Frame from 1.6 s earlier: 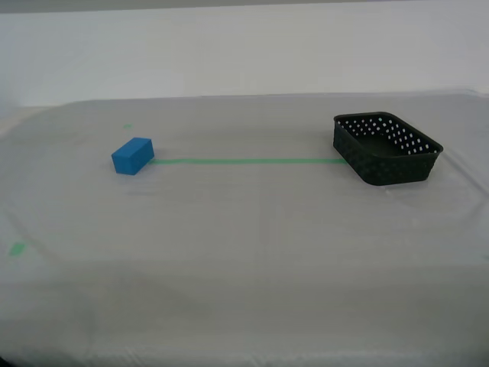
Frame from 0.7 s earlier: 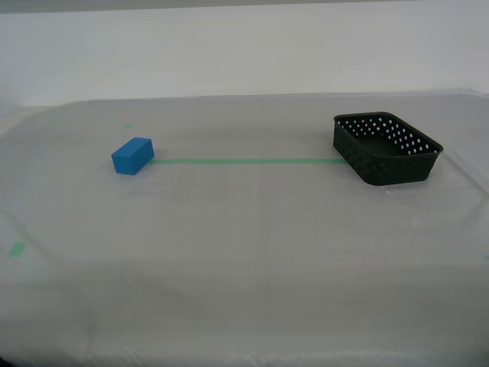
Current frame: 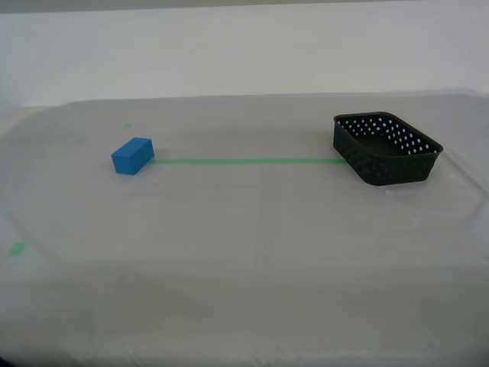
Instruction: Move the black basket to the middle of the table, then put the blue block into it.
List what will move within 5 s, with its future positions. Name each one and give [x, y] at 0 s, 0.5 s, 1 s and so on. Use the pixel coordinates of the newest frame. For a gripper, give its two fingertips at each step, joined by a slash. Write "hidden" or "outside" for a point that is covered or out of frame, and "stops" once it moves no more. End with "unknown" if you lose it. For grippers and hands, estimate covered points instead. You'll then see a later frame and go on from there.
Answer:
right gripper: outside outside outside outside outside outside [475, 24]/[479, 26] [463, 38]/[467, 39] [450, 52]/[455, 54] [438, 60]/[443, 62] [426, 64]/[433, 65]

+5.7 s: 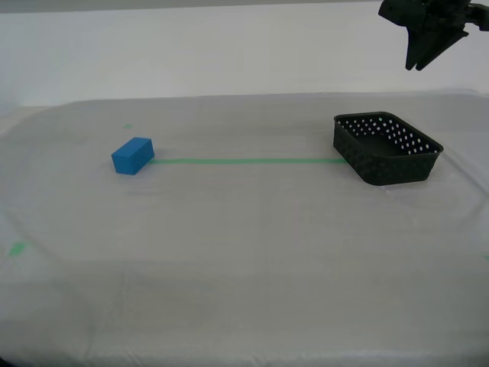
right gripper: [408, 69]/[418, 70] [405, 70]/[429, 67] [402, 70]/[439, 65] [399, 67]/[437, 61] [396, 69]/[435, 64] [393, 100]/[431, 95] [389, 127]/[427, 121] [387, 136]/[425, 130] [386, 139]/[425, 133] [388, 145]/[426, 140] [390, 150]/[427, 145]

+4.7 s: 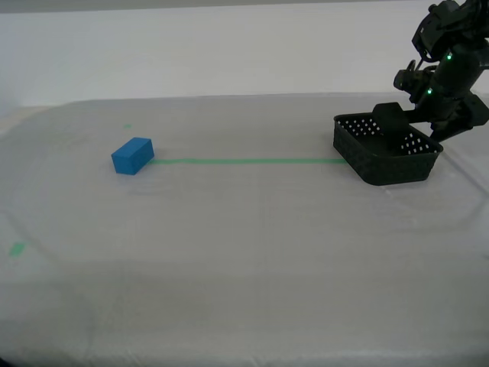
black perforated basket: [387, 148] [387, 148] [387, 148] [386, 148] [382, 145] [385, 114] [396, 60] [373, 44] [316, 49] [284, 71] [263, 105]
right gripper: [390, 150]/[427, 144] [390, 150]/[427, 145] [395, 149]/[423, 145] [406, 147]/[412, 146] [405, 141]/[411, 140] [411, 112]/[416, 111] [424, 63]/[429, 64] [404, 50]/[410, 51] [351, 57]/[356, 57] [322, 77]/[328, 78] [302, 106]/[307, 107]

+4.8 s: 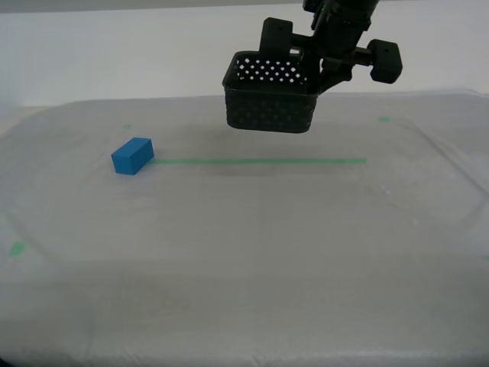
black perforated basket: [270, 92] [255, 123] [257, 147] [257, 156] stops
right gripper: [309, 94]/[315, 95] [292, 122]/[297, 122] [292, 148]/[297, 148] [292, 158]/[296, 158] [284, 158]/[297, 158] [275, 136]/[300, 135] [267, 101]/[302, 98] outside outside outside outside

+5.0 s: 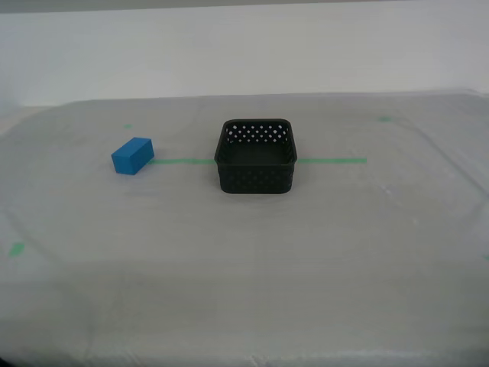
left gripper: outside outside outside outside [37, 4]/[41, 3] [34, 30]/[39, 29] [39, 40]/[44, 39] [44, 49]/[49, 49] [56, 60]/[61, 59] [79, 74]/[83, 73] [90, 85]/[100, 84]
right gripper: outside [456, 1]/[487, 0] [443, 41]/[486, 41] [439, 46]/[480, 46] stops

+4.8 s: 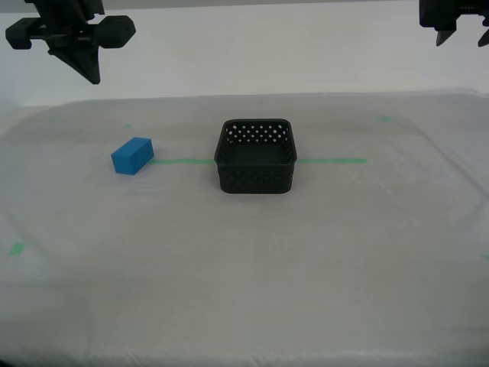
left gripper: [94, 83]/[99, 83] [83, 87]/[103, 87] [78, 93]/[110, 93] [85, 103]/[119, 103] [91, 112]/[129, 113] [98, 116]/[137, 117] [105, 113]/[143, 115] [113, 132]/[149, 133] [117, 145]/[151, 147] [122, 157]/[151, 159] [126, 156]/[144, 158]

